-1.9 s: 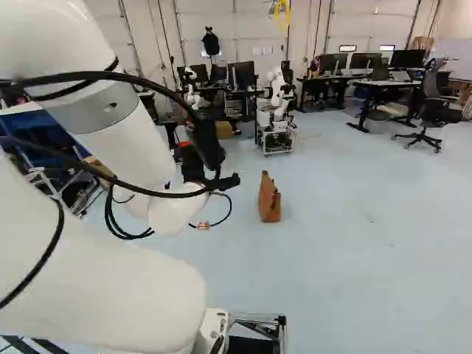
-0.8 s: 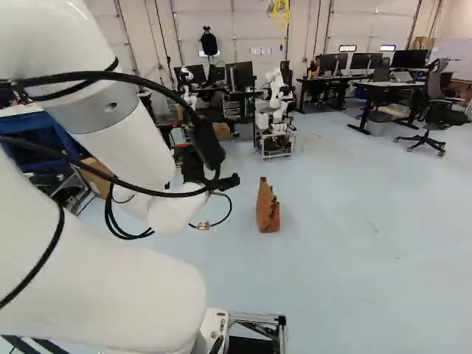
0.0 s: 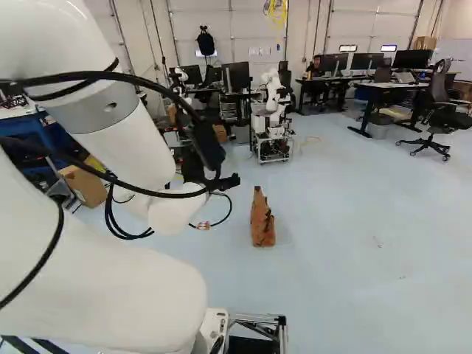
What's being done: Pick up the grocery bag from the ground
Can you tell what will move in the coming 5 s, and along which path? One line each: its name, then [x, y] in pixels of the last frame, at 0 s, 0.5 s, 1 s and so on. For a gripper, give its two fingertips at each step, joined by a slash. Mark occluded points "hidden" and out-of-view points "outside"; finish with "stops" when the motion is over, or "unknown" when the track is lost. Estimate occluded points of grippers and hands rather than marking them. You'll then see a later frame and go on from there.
brown paper grocery bag: [262, 218] [257, 227] [252, 239] [244, 252] [241, 258] stops
robot's right gripper: [204, 175]/[237, 175] [204, 175]/[237, 175] [204, 175]/[237, 175] [204, 175]/[237, 175] [208, 171]/[240, 172] [214, 166]/[244, 167] [220, 170]/[248, 171] [224, 174]/[251, 177] [227, 182]/[253, 186] [229, 190]/[253, 196] [229, 200]/[252, 207]

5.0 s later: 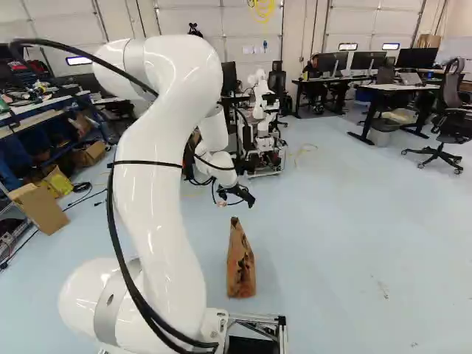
robot's right gripper: [229, 200]/[252, 207] [229, 205]/[252, 213] [230, 210]/[252, 218] [230, 215]/[252, 222] [230, 223]/[253, 224] [230, 228]/[253, 228] [231, 232]/[253, 232] [231, 236]/[253, 237] [232, 240]/[253, 241] [232, 244]/[254, 245] [233, 247]/[254, 247]

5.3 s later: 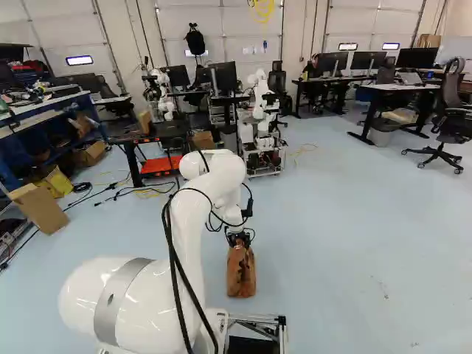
brown paper grocery bag: [240, 263] [242, 262] [243, 260] [243, 256] [243, 251] [243, 246] [242, 241] [242, 237] [242, 232] [241, 229] [240, 226]
robot's right gripper: [236, 248]/[251, 248] [243, 249]/[244, 249] [243, 245]/[244, 245] [243, 241]/[243, 241] [242, 237]/[243, 237] [242, 233]/[243, 233] [242, 229]/[242, 229] [241, 224]/[242, 224] [241, 219]/[242, 219] [240, 216]/[241, 216] [238, 213]/[239, 213]

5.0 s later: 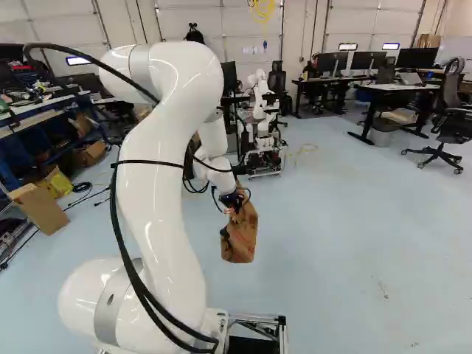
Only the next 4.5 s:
brown paper grocery bag: [240, 226] [238, 222] [236, 218] [234, 214] [232, 210] [233, 207] [233, 203] [231, 197] [228, 192] [224, 186]
robot's right gripper: [238, 213]/[239, 213] [237, 209]/[238, 209] [235, 206]/[236, 206] [233, 202]/[234, 202] [232, 200]/[233, 199] [232, 198]/[233, 198] [232, 193]/[233, 193] [231, 187]/[232, 186] [227, 180]/[228, 180] [223, 176]/[224, 176]

